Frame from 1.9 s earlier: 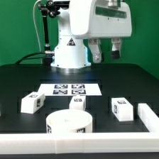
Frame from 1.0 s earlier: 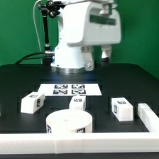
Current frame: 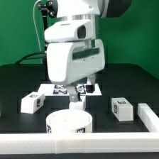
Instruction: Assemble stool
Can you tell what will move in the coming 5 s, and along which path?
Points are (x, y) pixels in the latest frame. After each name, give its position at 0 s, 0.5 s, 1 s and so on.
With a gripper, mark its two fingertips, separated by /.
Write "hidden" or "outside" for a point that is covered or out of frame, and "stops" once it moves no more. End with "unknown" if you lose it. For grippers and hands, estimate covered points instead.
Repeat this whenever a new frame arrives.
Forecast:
round white stool seat: (69, 124) (69, 124) (69, 124) (70, 124) (73, 123) (75, 123) (85, 124) (102, 126) (114, 126) (121, 125) (124, 125)
gripper: (76, 100)/(89, 92) (73, 111)/(86, 103) (75, 118)/(88, 109) (75, 123)/(88, 113) (78, 121)/(85, 117) (78, 121)/(85, 117) (91, 124)/(97, 119) (105, 126)/(110, 120) (118, 125)/(122, 120) (124, 125)/(128, 119) (129, 124)/(134, 119)

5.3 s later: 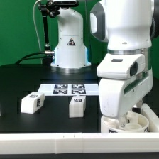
gripper: (126, 126)/(136, 117) (124, 112)/(136, 102) (120, 106)/(134, 97) (115, 106)/(135, 99) (111, 106)/(138, 101) (108, 102)/(135, 99) (108, 101)/(134, 98) (106, 100)/(132, 98) (105, 101)/(130, 98) (109, 106)/(134, 103) (110, 106)/(135, 103)

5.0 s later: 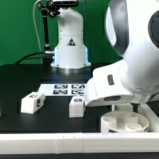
white stool leg with tags: (122, 109) (122, 109) (121, 109) (120, 108) (119, 95) (119, 86) (121, 85) (124, 84) (126, 89) (126, 95) (131, 98)
gripper: (110, 106)/(135, 103) (106, 109)/(131, 105) (107, 112)/(132, 108) (113, 111)/(125, 110) (113, 103)/(126, 101) (111, 88)/(124, 85) (112, 87)/(126, 84) (116, 86)/(131, 83) (118, 86)/(134, 84) (118, 91)/(134, 89) (119, 92)/(135, 91)

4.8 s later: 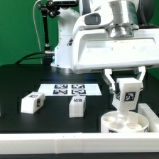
round white stool seat: (125, 125) (125, 125) (124, 124) (122, 123) stops
white stool leg with tags: (127, 97) (136, 100) (136, 104) (137, 107) (137, 108) (138, 109) stops
gripper: (118, 92)/(135, 90) (128, 95)/(144, 94) (129, 100)/(145, 98) (129, 103)/(144, 102) (129, 103)/(144, 102) (124, 103)/(149, 100) (122, 100)/(152, 97) (122, 92)/(152, 89) (121, 96)/(150, 93) (127, 99)/(156, 93) (125, 102)/(154, 96)

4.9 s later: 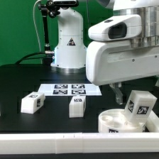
round white stool seat: (122, 123) (123, 123) (124, 123) (128, 125) stops
white stool leg with tags: (139, 109) (140, 108) (140, 108) (140, 109) (139, 109) (138, 108) (140, 107) (142, 106) (138, 106) (139, 107) (139, 107)
gripper: (125, 102)/(154, 96) (132, 101)/(147, 97) (132, 100)/(148, 97) (131, 99)/(149, 98) (131, 99)/(148, 98) (131, 98)/(144, 99) (138, 96)/(147, 98) (146, 96)/(150, 98) (145, 95)/(148, 99) (134, 89)/(147, 91) (128, 91)/(152, 92)

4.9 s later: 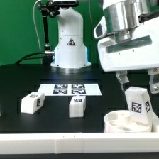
white stool leg with tags: (139, 107) (139, 107) (139, 107) (139, 107) (139, 107) (139, 107) (139, 108) (140, 107) (143, 108) (144, 108) (145, 109)
gripper: (130, 91)/(151, 92) (119, 94)/(151, 92) (117, 95)/(150, 91) (119, 95)/(149, 91) (129, 96)/(151, 91) (137, 97)/(148, 95) (137, 97)/(148, 94) (134, 97)/(150, 95) (135, 97)/(153, 96) (135, 97)/(152, 97) (134, 96)/(147, 97)

